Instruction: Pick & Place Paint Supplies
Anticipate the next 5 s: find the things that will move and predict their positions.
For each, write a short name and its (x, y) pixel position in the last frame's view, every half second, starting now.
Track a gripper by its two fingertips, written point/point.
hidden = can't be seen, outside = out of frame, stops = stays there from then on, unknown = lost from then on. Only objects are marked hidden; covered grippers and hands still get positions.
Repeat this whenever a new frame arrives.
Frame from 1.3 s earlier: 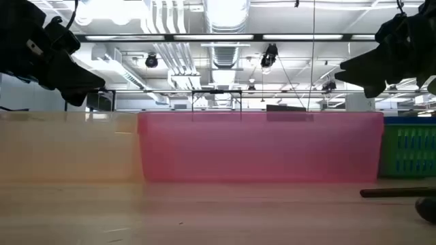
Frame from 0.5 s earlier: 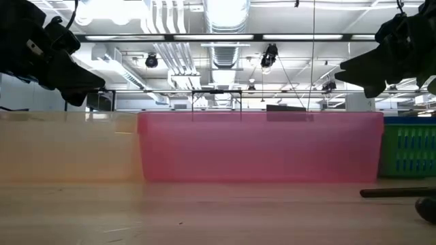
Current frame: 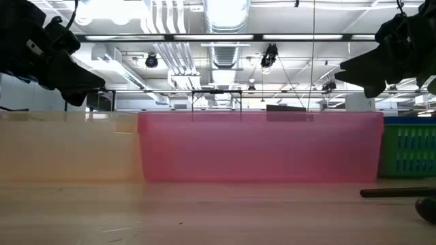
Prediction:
robot's left gripper: (103, 85)/(103, 85) (103, 85)/(103, 85) (103, 85)/(103, 85) (103, 85)/(103, 85) (103, 85)/(103, 85) (103, 85)/(103, 85) (109, 75)/(109, 75) (112, 22)/(112, 21) outside outside outside
robot's right gripper: (339, 69)/(334, 78) (339, 69)/(334, 78) (339, 69)/(334, 78) (339, 69)/(334, 78) (337, 50)/(334, 67) (332, 53)/(332, 70) (340, 20)/(335, 38) (345, 8)/(338, 27) outside/(342, 16) outside outside

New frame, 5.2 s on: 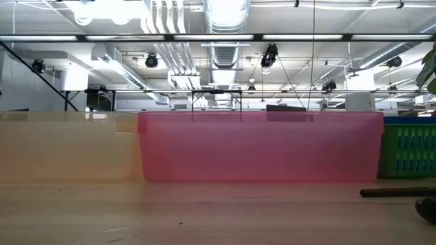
robot's left gripper: (94, 4)/outside (114, 2)/outside outside stops
robot's right gripper: outside (294, 29)/(301, 37) (310, 99)/(318, 99) (304, 134)/(313, 134) (294, 149)/(302, 149) (293, 159)/(300, 158) (290, 158)/(297, 158) (292, 160)/(296, 160) (299, 167)/(300, 167) (295, 152)/(295, 152) (286, 118)/(286, 118)

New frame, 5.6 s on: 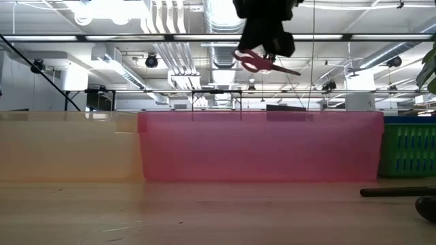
red-handled scissors: (263, 63) (266, 99) hidden hidden hidden hidden hidden hidden hidden hidden hidden
robot's right gripper: (240, 52)/(240, 52) (244, 112)/(244, 112) (236, 106)/(237, 107) (230, 73)/(236, 81) (254, 97)/(258, 99) (253, 130)/(255, 131) (251, 149)/(253, 149) (252, 152)/(254, 152) (263, 160)/(265, 160) (263, 159)/(265, 159) (262, 154)/(264, 154)

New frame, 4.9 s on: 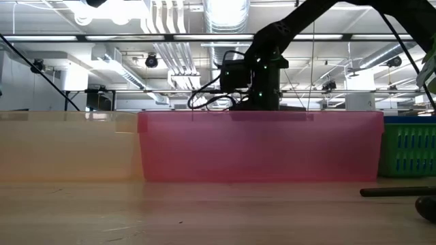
robot's right gripper: (263, 156)/(265, 156) (265, 160)/(267, 160) (265, 160)/(267, 160) (262, 157)/(264, 157) (262, 160)/(265, 160) (261, 156)/(263, 155) (263, 159)/(265, 159) (261, 155)/(263, 155) (258, 155)/(264, 155) (260, 157)/(267, 156) (265, 164)/(272, 163)

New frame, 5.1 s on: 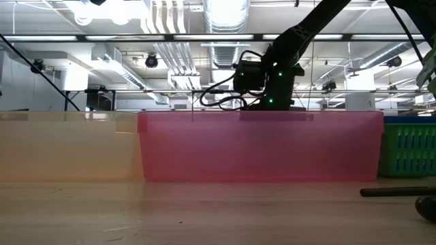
pink-handled scissors: hidden hidden hidden (264, 95) (268, 111) hidden hidden hidden hidden hidden hidden
robot's left gripper: outside outside outside outside outside outside (123, 19)/outside (99, 81)/(119, 73) (109, 123)/(123, 122) (111, 141)/(120, 140) (106, 156)/(115, 155)
robot's right gripper: (267, 165)/(272, 164) (269, 163)/(269, 163) (256, 119)/(256, 119) (250, 80)/(250, 80) (256, 126)/(256, 126) (252, 119)/(255, 122) (236, 79)/(245, 90) (233, 46)/(243, 59) (231, 44)/(241, 57) (232, 40)/(241, 53) (233, 39)/(242, 53)

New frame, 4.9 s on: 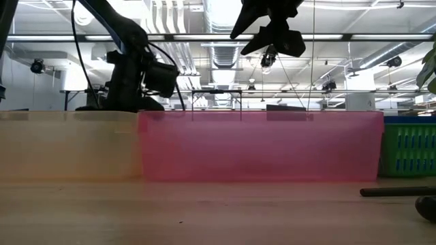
robot's left gripper: (105, 154)/(115, 153) (110, 157)/(119, 156) (106, 165)/(116, 164) (108, 166)/(114, 165) (119, 162)/(119, 162) (117, 155)/(117, 155) (112, 155)/(118, 155) (109, 157)/(116, 157) (101, 162)/(108, 162) (103, 166)/(103, 166) (111, 160)/(111, 160)

